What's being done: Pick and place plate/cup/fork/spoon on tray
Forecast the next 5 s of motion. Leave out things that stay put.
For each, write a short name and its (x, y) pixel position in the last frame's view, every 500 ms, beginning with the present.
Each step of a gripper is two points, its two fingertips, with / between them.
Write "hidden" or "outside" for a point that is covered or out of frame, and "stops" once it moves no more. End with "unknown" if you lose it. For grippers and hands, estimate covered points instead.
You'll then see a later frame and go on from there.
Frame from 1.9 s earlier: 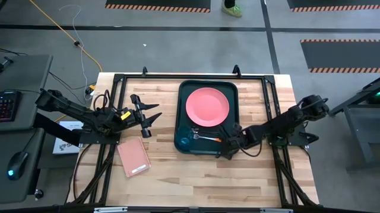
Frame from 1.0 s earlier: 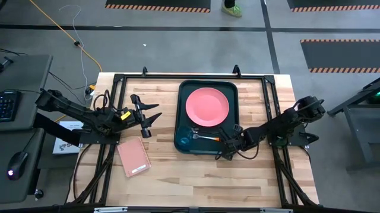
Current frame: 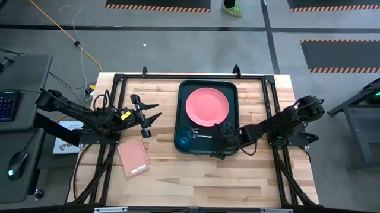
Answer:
robot's left gripper: (159, 105)/(162, 113) (161, 111)/(162, 118) (162, 106)/(163, 114) (152, 101)/(152, 107) (151, 108)/(150, 113) (150, 117)/(150, 117) stops
robot's right gripper: (214, 141)/(214, 141) (209, 130)/(209, 130) (214, 120)/(214, 120) (214, 121)/(214, 121) (215, 122)/(215, 122) (215, 122)/(215, 122) (215, 123)/(215, 123) (224, 122)/(224, 122) (234, 117)/(234, 117) (240, 113)/(240, 113) (238, 117)/(238, 117)

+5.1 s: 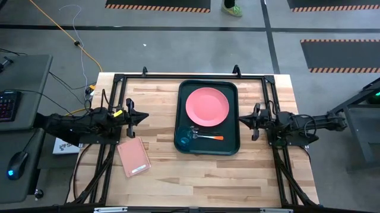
robot's left gripper: (149, 115)/(149, 115) (149, 115)/(149, 115) (149, 115)/(149, 115) (149, 115)/(149, 115) (149, 115)/(149, 115) (149, 115)/(149, 115) (148, 118)/(148, 118) (148, 119)/(148, 120) (150, 124)/(150, 124) stops

